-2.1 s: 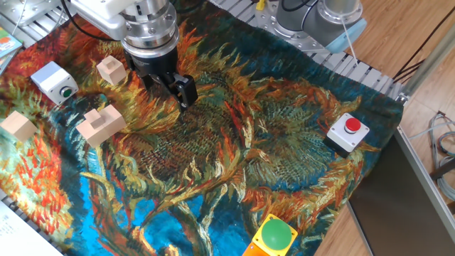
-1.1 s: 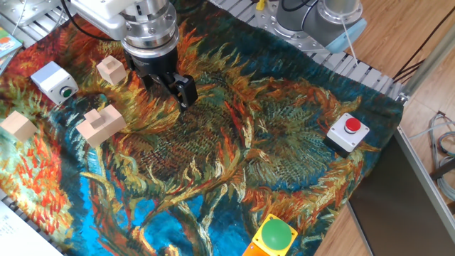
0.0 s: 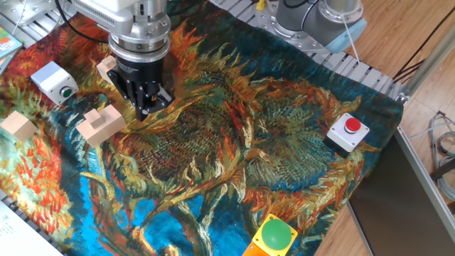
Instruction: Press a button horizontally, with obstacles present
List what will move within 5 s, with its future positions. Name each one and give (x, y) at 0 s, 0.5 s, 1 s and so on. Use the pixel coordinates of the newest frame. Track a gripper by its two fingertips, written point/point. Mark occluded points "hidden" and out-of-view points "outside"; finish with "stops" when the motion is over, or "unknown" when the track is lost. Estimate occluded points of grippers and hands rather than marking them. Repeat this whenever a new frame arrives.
gripper: (142, 116)/(142, 116) (145, 117)/(145, 117) (135, 109)/(135, 109) (136, 101)/(135, 101) (140, 101)/(134, 98) (129, 94)/(123, 91) (124, 89)/(118, 87) (115, 86)/(110, 84) (107, 82)/(101, 81) (105, 80)/(100, 78) (97, 87)/(91, 85)

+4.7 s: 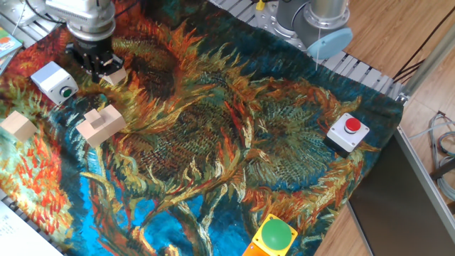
gripper: (101, 82)/(96, 80) (95, 87)/(90, 86) (94, 89)/(90, 88) (90, 94)/(89, 93) (98, 102)/(95, 100) (105, 106)/(102, 104) (98, 103)/(96, 102) (91, 107)/(88, 106) (85, 106)/(83, 105) (80, 99)/(76, 98) (81, 103)/(76, 101)

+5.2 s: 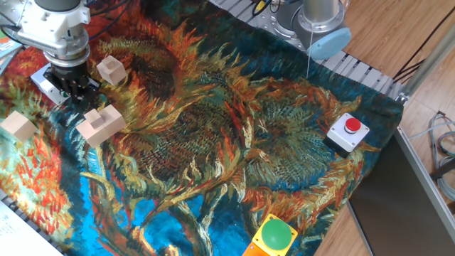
gripper: (80, 103)/(75, 102) (76, 102)/(72, 101) (78, 102)/(74, 100) (75, 100)/(70, 98) (76, 99)/(72, 98) (74, 99)/(70, 98) (72, 99)/(68, 98) (71, 96)/(68, 95) (72, 96)/(69, 95) (79, 103)/(75, 102) (81, 105)/(77, 104)

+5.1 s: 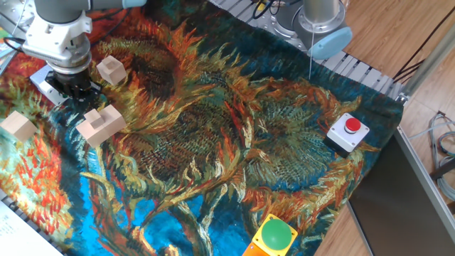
gripper: (81, 105)/(77, 104) (77, 103)/(73, 102) (72, 103)/(67, 102) (71, 101)/(67, 100) (71, 100)/(67, 99) (70, 98)/(67, 97) stops

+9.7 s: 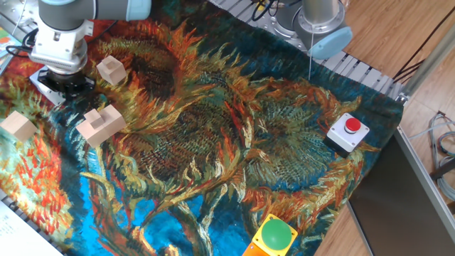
gripper: (67, 99)/(63, 98) (69, 98)/(65, 97) (76, 97)/(73, 96) (87, 101)/(86, 100) (101, 103)/(100, 103) (112, 98)/(112, 97) (116, 101)/(115, 101) (145, 109)/(144, 109) (154, 111)/(153, 111) (167, 119)/(167, 119) (163, 126)/(163, 126)

